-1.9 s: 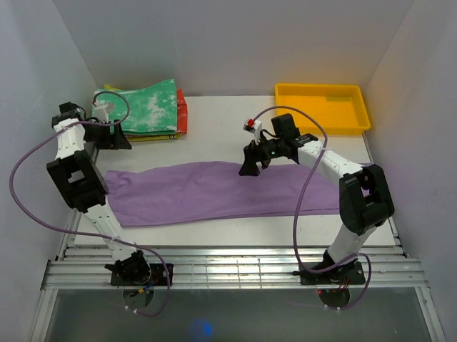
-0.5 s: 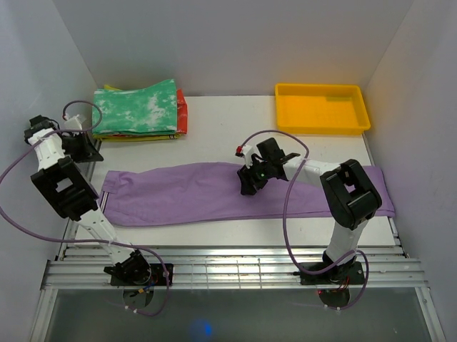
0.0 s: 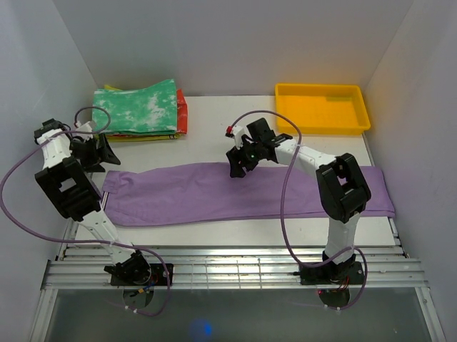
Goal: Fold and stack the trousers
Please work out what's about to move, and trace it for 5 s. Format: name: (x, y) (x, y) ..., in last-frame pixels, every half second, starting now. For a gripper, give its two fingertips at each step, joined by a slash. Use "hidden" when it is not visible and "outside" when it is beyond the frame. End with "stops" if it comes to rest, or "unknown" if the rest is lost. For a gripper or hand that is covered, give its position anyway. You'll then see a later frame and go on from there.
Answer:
purple trousers: (241, 192) (241, 193) (239, 194) (239, 194) (239, 194) (237, 190) (236, 182) (238, 182) (238, 184) stops
robot's left gripper: (106, 170)/(121, 162) (115, 173)/(115, 173) (100, 182)/(114, 176) (132, 144)/(143, 150) (138, 167)/(143, 172) (143, 178)/(143, 178) (136, 155)/(136, 155) (146, 188)/(146, 188) (145, 178)/(145, 178) (147, 186)/(147, 186) (148, 190)/(149, 191)
robot's right gripper: (231, 176)/(240, 167) (239, 178)/(246, 170) (236, 180)/(244, 171) (237, 189)/(246, 175) (237, 187)/(246, 173) (237, 185)/(247, 172) (235, 180)/(246, 167) (222, 166)/(229, 157) (195, 173)/(204, 169) (185, 177)/(195, 177) (170, 189)/(179, 191)

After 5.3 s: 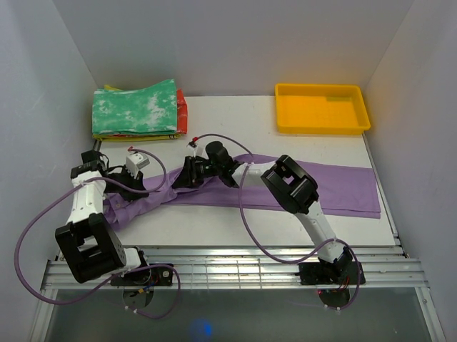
purple trousers: (241, 187) (240, 187) (237, 184) (224, 177) (220, 176) (221, 176) (224, 176) (226, 176) (226, 179) (222, 180) (219, 180)
robot's left gripper: (148, 193)/(149, 194) (142, 186)/(143, 186) (136, 173)/(136, 174) (120, 138)/(124, 139) (101, 137)/(119, 141) (120, 195)/(131, 195) (120, 191)/(136, 192) (119, 188)/(132, 186) (103, 209)/(114, 205) (90, 205)/(102, 201) (90, 205)/(102, 201)
robot's right gripper: (172, 185)/(175, 186) (178, 171)/(178, 171) (194, 150)/(202, 148) (246, 178)/(248, 176) (260, 185)/(262, 182) (276, 188)/(278, 185) (309, 178)/(325, 170) (335, 180)/(355, 179) (345, 171)/(365, 170) (350, 178)/(370, 178) (343, 181)/(357, 181)

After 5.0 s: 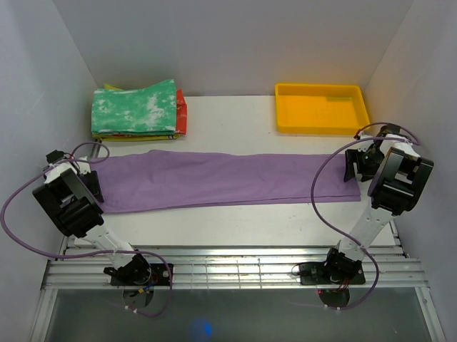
purple trousers: (219, 180) (218, 180) (234, 180) (222, 180) (206, 180) (202, 180) (200, 180) stops
robot's left gripper: (90, 205)/(102, 201) (91, 204)/(103, 200) (98, 201)/(117, 195) (106, 188)/(125, 184) (114, 200)/(132, 193) (116, 203)/(134, 195) (115, 204)/(133, 196) (116, 200)/(134, 193) (119, 187)/(137, 184) (152, 182)/(163, 181) (197, 185)/(207, 182)
robot's right gripper: (344, 181)/(360, 181) (336, 182)/(336, 182) (366, 170)/(366, 170) (330, 148)/(330, 148) (260, 167)/(260, 167) (237, 175)/(238, 175) (226, 181)/(226, 181) (218, 177)/(232, 179) (257, 169)/(265, 166) (277, 175)/(286, 172) (294, 171)/(307, 170)

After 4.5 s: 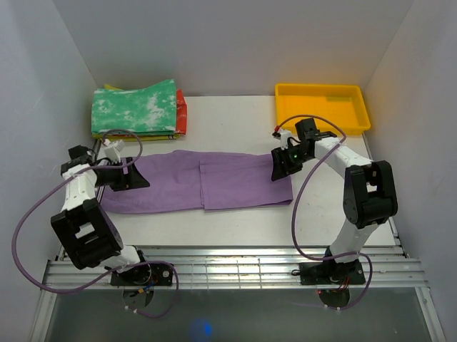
purple trousers: (199, 181) (199, 181) (199, 181) (199, 181) (198, 181) (196, 181) (194, 180) (192, 180) (193, 180) (217, 178) (232, 176)
robot's left gripper: (138, 185)/(150, 183) (192, 183)/(202, 179) (200, 189)/(208, 185) (210, 185)/(210, 185) (207, 180)/(207, 180) (202, 180)/(202, 180) (198, 183)/(198, 183) (196, 184)/(196, 184) (180, 176)/(197, 174) (122, 175)/(140, 168) (138, 189)/(146, 184)
robot's right gripper: (272, 179)/(280, 176) (295, 169)/(308, 168) (292, 177)/(305, 177) (291, 179)/(304, 178) (290, 180)/(303, 179) (290, 181)/(302, 180) (281, 181)/(292, 181) (273, 179)/(278, 180) (283, 180)/(284, 180) (315, 176)/(315, 176) (310, 156)/(310, 156)

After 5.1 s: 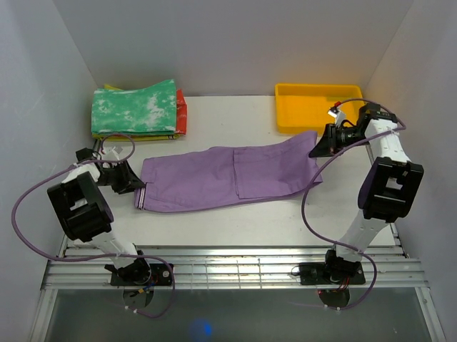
purple trousers: (232, 176) (220, 178) (214, 181) (210, 182) (209, 183) (208, 184) (207, 183) stops
robot's left gripper: (139, 188)/(145, 185) (152, 188)/(152, 188) (161, 189)/(161, 189) (163, 189)/(163, 189) (164, 190)/(164, 190) (165, 190)/(165, 190) (165, 191)/(165, 191) (154, 193)/(164, 186) (137, 174)/(149, 169) (165, 177)/(169, 176) (168, 175)/(173, 171)
robot's right gripper: (308, 155)/(308, 155) (258, 149)/(258, 149) (207, 164)/(207, 164) (188, 166)/(188, 166) (175, 177)/(175, 177) (167, 182)/(167, 182) (161, 185)/(161, 185) (154, 181)/(167, 185) (197, 135)/(207, 134) (250, 158)/(255, 156) (229, 165)/(233, 165)

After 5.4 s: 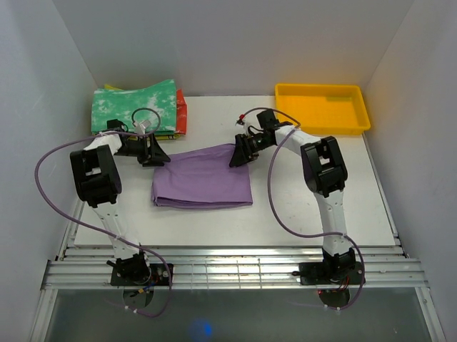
purple trousers: (204, 178) (204, 178) (204, 172) (205, 169) (206, 166) (206, 163) (203, 163) (200, 163) (197, 165) (195, 171) (194, 175)
robot's left gripper: (164, 164)/(170, 160) (169, 192)/(174, 189) (162, 185)/(168, 180) (117, 143)/(135, 141) (119, 175)/(128, 162) (132, 191)/(139, 176) (133, 193)/(139, 177) (140, 199)/(144, 181) (153, 198)/(160, 179) (152, 197)/(159, 178) (153, 193)/(157, 175)
robot's right gripper: (230, 165)/(235, 165) (229, 187)/(233, 183) (238, 188)/(244, 184) (211, 168)/(216, 145) (180, 203)/(177, 182) (182, 195)/(181, 190) (174, 198)/(174, 180) (185, 187)/(185, 187) (179, 190)/(179, 189) (175, 193)/(175, 192) (172, 194)/(172, 193)

